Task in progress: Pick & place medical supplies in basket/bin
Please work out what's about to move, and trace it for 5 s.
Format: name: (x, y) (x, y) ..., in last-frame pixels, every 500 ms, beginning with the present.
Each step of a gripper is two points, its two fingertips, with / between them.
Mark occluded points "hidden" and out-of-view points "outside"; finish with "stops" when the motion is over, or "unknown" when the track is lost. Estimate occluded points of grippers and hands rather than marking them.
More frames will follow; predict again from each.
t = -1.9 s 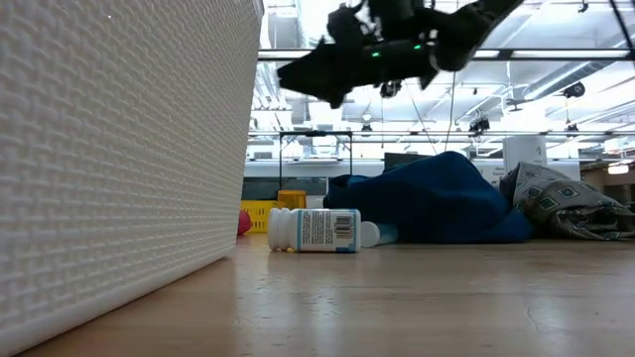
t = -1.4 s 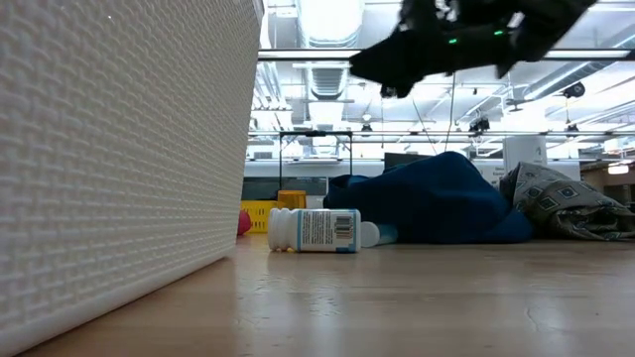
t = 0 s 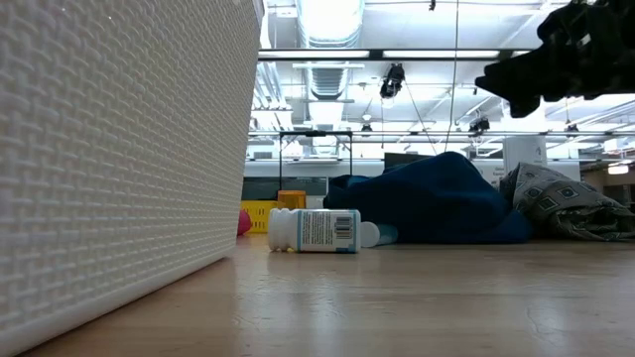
robot's left gripper: (128, 143)/(152, 130) (128, 143)/(152, 130) (128, 143)/(152, 130) (128, 143)/(152, 130) (128, 143)/(152, 130) (128, 143)/(152, 130) (129, 143)/(152, 130) (149, 108)/(161, 89) (146, 114)/(161, 94) (155, 120)/(174, 100) (181, 114)/(199, 92)
robot's right gripper: (481, 76)/(474, 85) (500, 80)/(491, 90) (502, 99)/(493, 108) stops

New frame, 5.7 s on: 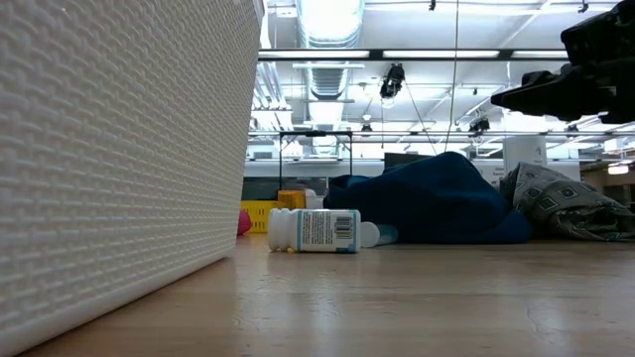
robot's left gripper: (207, 134)/(230, 108) (222, 131)/(246, 102) (223, 131)/(249, 103) (221, 143)/(250, 117) (234, 171)/(268, 148) (228, 184)/(266, 173) (227, 200)/(266, 192) (221, 214)/(257, 210) (211, 229)/(248, 226) (218, 229)/(242, 226) (223, 228)/(242, 225)

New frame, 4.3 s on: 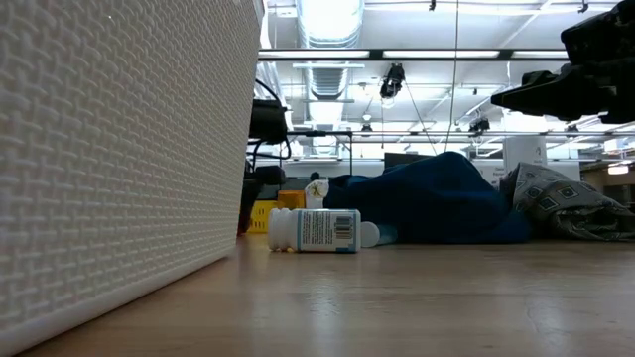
pink rounded object: (239, 223) (240, 222) (244, 198) (247, 132) (241, 112) hidden hidden hidden hidden hidden hidden
robot's left gripper: (215, 229)/(245, 226) (223, 228)/(242, 226) (230, 205)/(247, 201) (231, 137)/(244, 129) (219, 128)/(227, 120) (198, 146)/(197, 140) (175, 177)/(170, 172) (170, 183)/(165, 179) (172, 183)/(169, 178) stops

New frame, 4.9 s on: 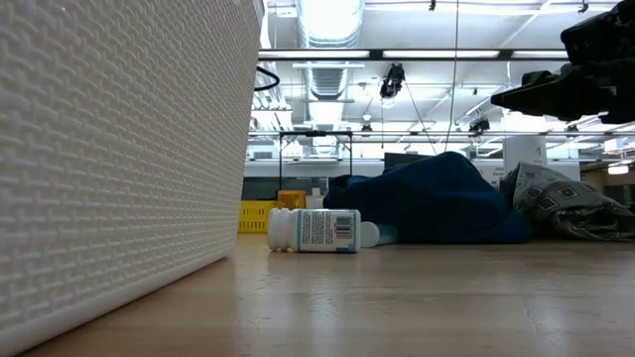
robot's left gripper: (173, 184)/(170, 175) (187, 169)/(190, 156) (221, 129)/(226, 113) (228, 124)/(242, 103) (280, 91)/(288, 73) (313, 131)/(323, 119) (303, 156)/(308, 147) (299, 183)/(303, 178) stops

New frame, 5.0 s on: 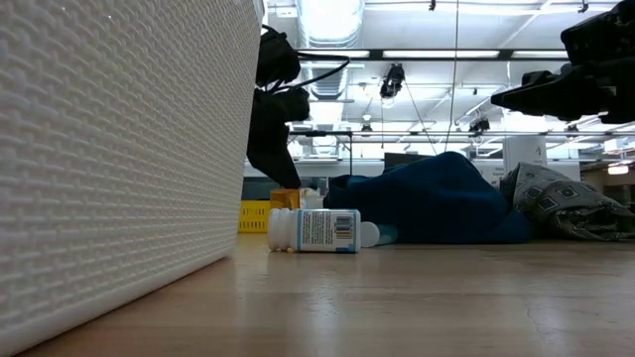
orange pill bottle: (285, 214) (283, 214) (282, 214) (281, 214) (281, 214) (281, 214) (282, 214) (286, 207) (301, 150) (282, 118) (263, 123)
robot's left gripper: (296, 184)/(299, 178) (288, 187)/(293, 185) (292, 174)/(297, 172) (290, 178)/(295, 175) (284, 187)/(288, 184) (281, 198)/(284, 196) (282, 198)/(285, 196) (286, 192)/(290, 190) (300, 136)/(305, 130) (277, 99)/(285, 92) (255, 115)/(265, 110)

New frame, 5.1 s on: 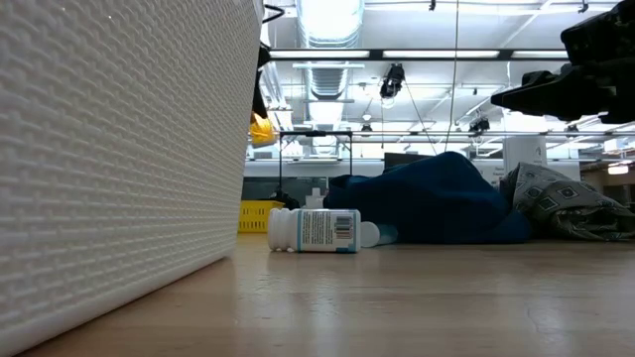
orange pill bottle: (260, 126) (255, 131) (249, 136) (249, 106) (255, 120) (257, 124) (266, 111) (284, 92) (276, 97) (269, 101) (261, 105)
robot's left gripper: (252, 117)/(264, 111) (242, 123)/(255, 118) (240, 126)/(254, 122) (238, 99)/(252, 89) (244, 105)/(258, 95) (244, 120)/(260, 110) (247, 104)/(262, 92) (269, 87)/(283, 76) (250, 115)/(268, 108) (239, 109)/(258, 104) (247, 96)/(266, 90)

